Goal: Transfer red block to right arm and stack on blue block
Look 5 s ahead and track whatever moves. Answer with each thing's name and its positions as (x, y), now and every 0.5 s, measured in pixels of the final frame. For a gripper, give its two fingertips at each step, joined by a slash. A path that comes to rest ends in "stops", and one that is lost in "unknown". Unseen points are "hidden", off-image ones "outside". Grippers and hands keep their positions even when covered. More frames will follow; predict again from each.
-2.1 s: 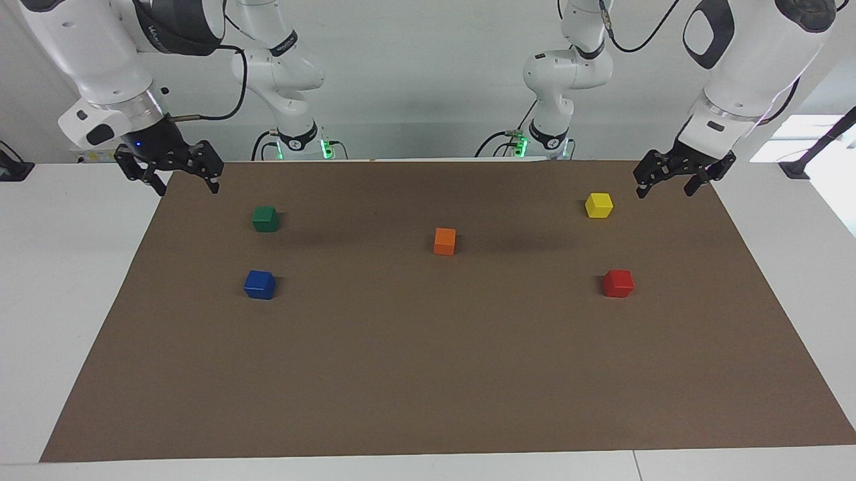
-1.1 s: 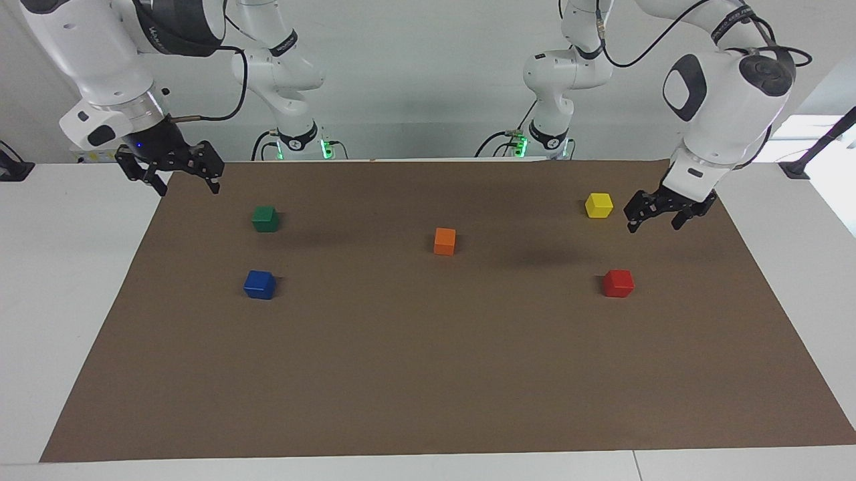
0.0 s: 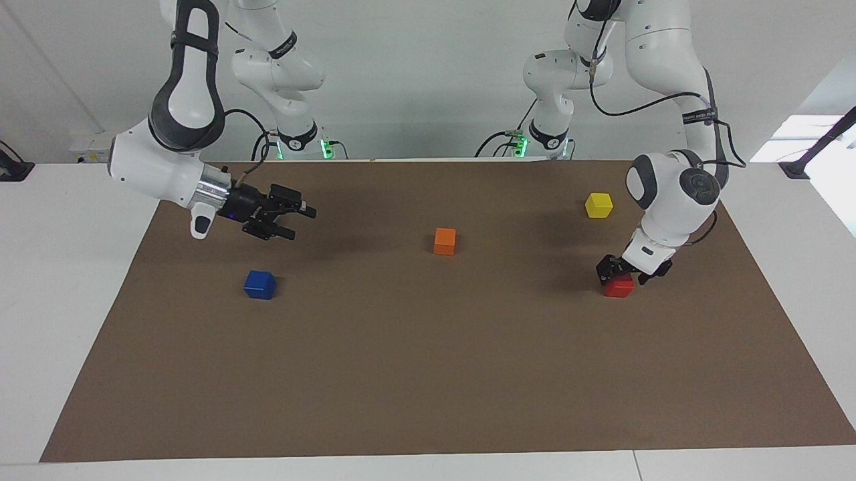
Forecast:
red block: (618, 283) (618, 282) (618, 277) (590, 212) (537, 175) (495, 173) (478, 180) (468, 186) stops
robot's left gripper: (604, 284)/(640, 283) (606, 286)/(631, 285) (607, 282)/(627, 278) (580, 219)/(596, 212) (533, 175)/(542, 163) (495, 185)/(491, 165) (474, 197)/(466, 176) (471, 202)/(463, 182) (471, 197)/(463, 177) (471, 196)/(464, 177) (500, 194)/(488, 161)
robot's right gripper: (296, 236)/(315, 215) (343, 239)/(347, 212) (385, 224)/(376, 195) (409, 200)/(386, 177) (424, 200)/(396, 182) (455, 207)/(431, 189) (472, 203)/(449, 184) (485, 192)/(460, 174) (485, 190)/(469, 178) stops

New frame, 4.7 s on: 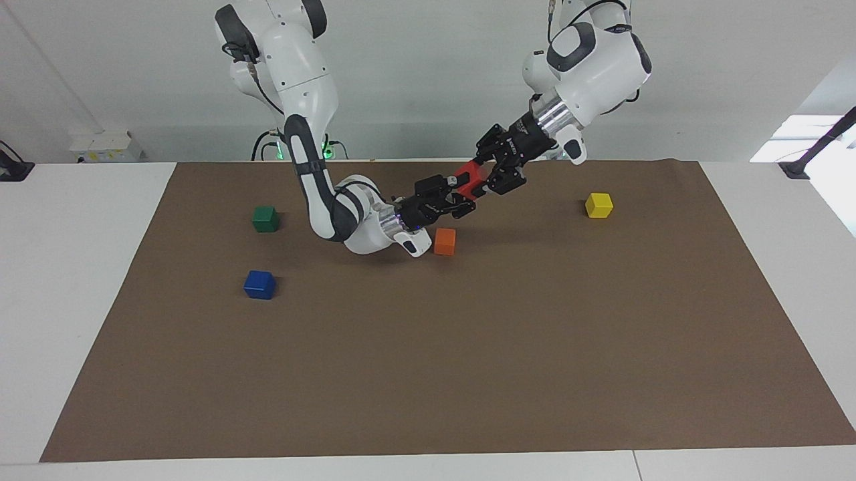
red block: (469, 180) (462, 185) (429, 204) (365, 223) (299, 241) (258, 257) (253, 273) (252, 280) stops
robot's left gripper: (473, 195)/(465, 173) (526, 192)/(517, 161) (597, 206)/(599, 182) (626, 200)/(647, 181) (633, 215)/(668, 200) (617, 207)/(656, 194) (623, 200)/(665, 193) stops
robot's right gripper: (485, 188)/(470, 177) (479, 191)/(465, 179) (439, 212)/(433, 196) (368, 235)/(373, 218) (288, 247)/(305, 233) (238, 266)/(263, 262) (242, 280)/(267, 280) (242, 285)/(266, 287) (240, 284)/(264, 287) (233, 285)/(261, 289) (226, 278)/(264, 284)

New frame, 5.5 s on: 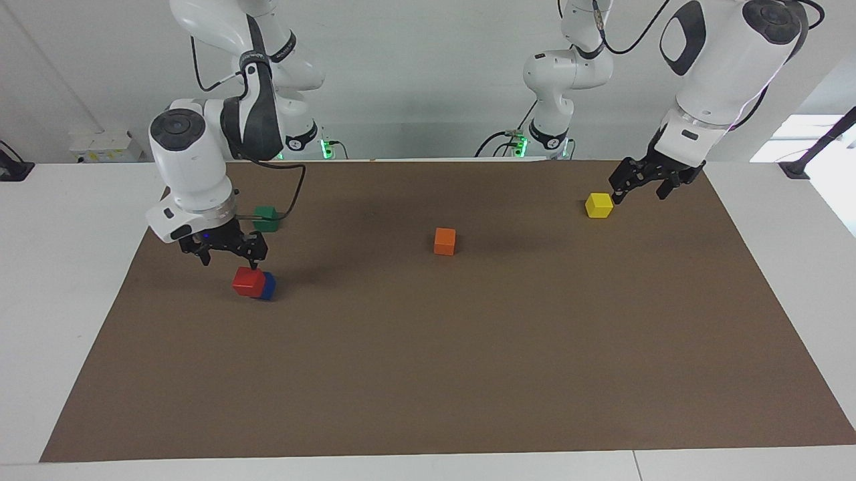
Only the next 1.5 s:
robot's right gripper: (209, 262)/(252, 266) (194, 227)/(241, 225) (178, 191)/(227, 190) (177, 176)/(225, 174)

